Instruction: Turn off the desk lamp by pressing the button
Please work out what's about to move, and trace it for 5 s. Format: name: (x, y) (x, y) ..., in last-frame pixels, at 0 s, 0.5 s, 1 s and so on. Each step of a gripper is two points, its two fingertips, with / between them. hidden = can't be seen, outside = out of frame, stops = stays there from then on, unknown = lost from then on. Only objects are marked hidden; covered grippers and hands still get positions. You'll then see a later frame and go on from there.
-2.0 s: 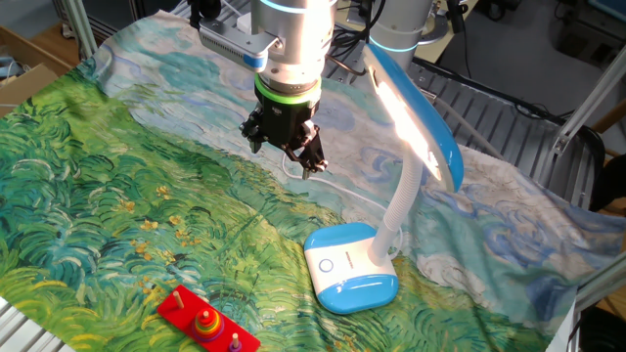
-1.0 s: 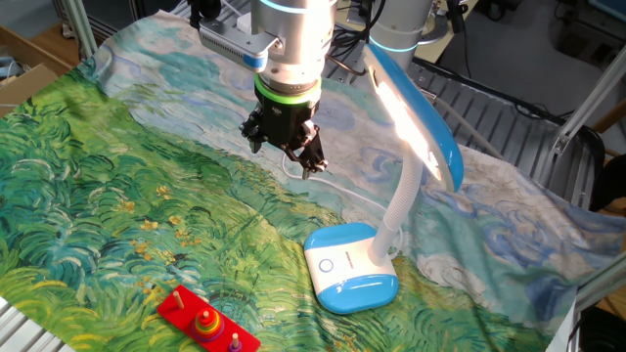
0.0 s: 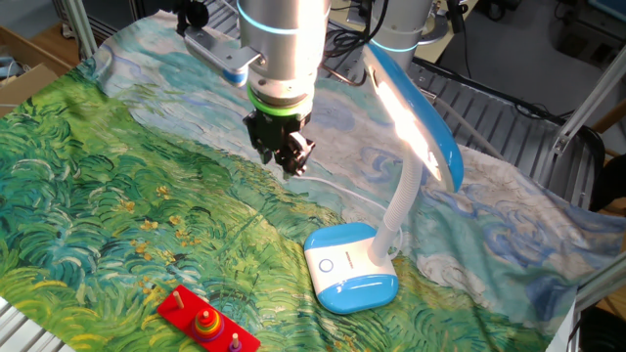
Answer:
gripper: (290, 177)/(267, 160) (280, 170)/(277, 167) (272, 174)/(272, 174) (267, 187)/(267, 187) (268, 202)/(268, 202) (270, 221)/(270, 221) (276, 233)/(276, 233) (279, 237)/(279, 237) (292, 236)/(292, 236) (304, 233)/(304, 233) (302, 233)/(302, 233)

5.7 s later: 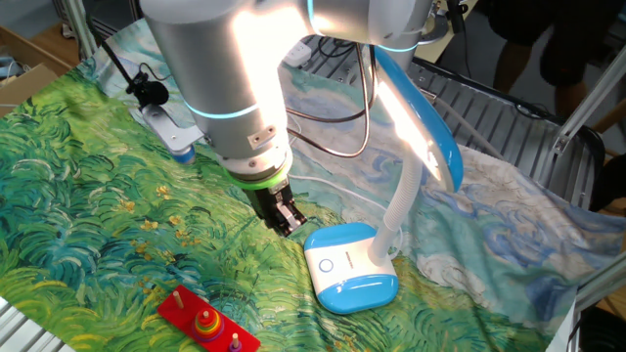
gripper: (285, 233)/(285, 233) (280, 232)/(280, 232) (264, 225)/(264, 225) (265, 227)/(265, 227) (269, 232)/(269, 232) (282, 230)/(282, 230) (282, 231)/(282, 231) (282, 230)/(282, 230) (282, 230)/(282, 230) (280, 232)/(280, 232) (281, 252)/(281, 252)

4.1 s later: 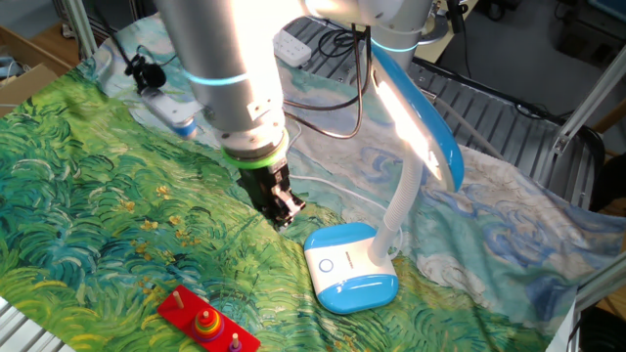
gripper: (282, 229)/(282, 229) (281, 232)/(281, 232) (281, 253)/(281, 253) (276, 265)/(276, 265) (271, 271)/(271, 271) (282, 273)/(282, 273) (288, 268)/(288, 268) stops

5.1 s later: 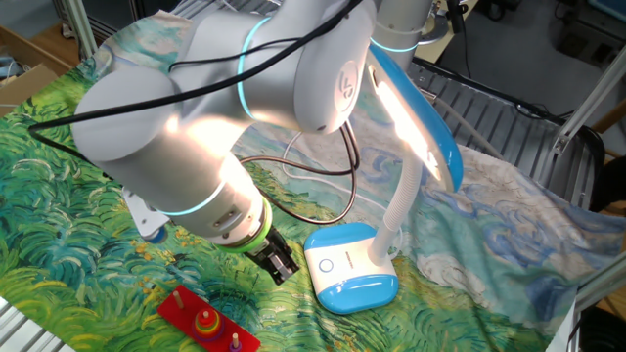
gripper: (292, 268)/(292, 268) (291, 267)/(291, 267) (290, 269)/(290, 269) (291, 268)/(291, 268) (290, 269)/(290, 269) (291, 269)/(291, 269) (293, 268)/(293, 268) (299, 267)/(299, 267) (302, 266)/(302, 266) (306, 263)/(306, 263) (307, 262)/(307, 262)

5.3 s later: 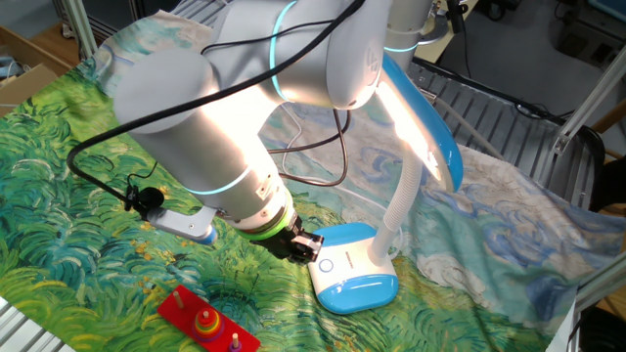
gripper: (307, 262)/(307, 262) (306, 262)/(306, 262) (311, 263)/(302, 260) (310, 264)/(301, 261) (313, 265)/(297, 259) (315, 266)/(296, 259) (313, 267)/(294, 260) (315, 265)/(297, 258) (318, 262)/(300, 255) stops

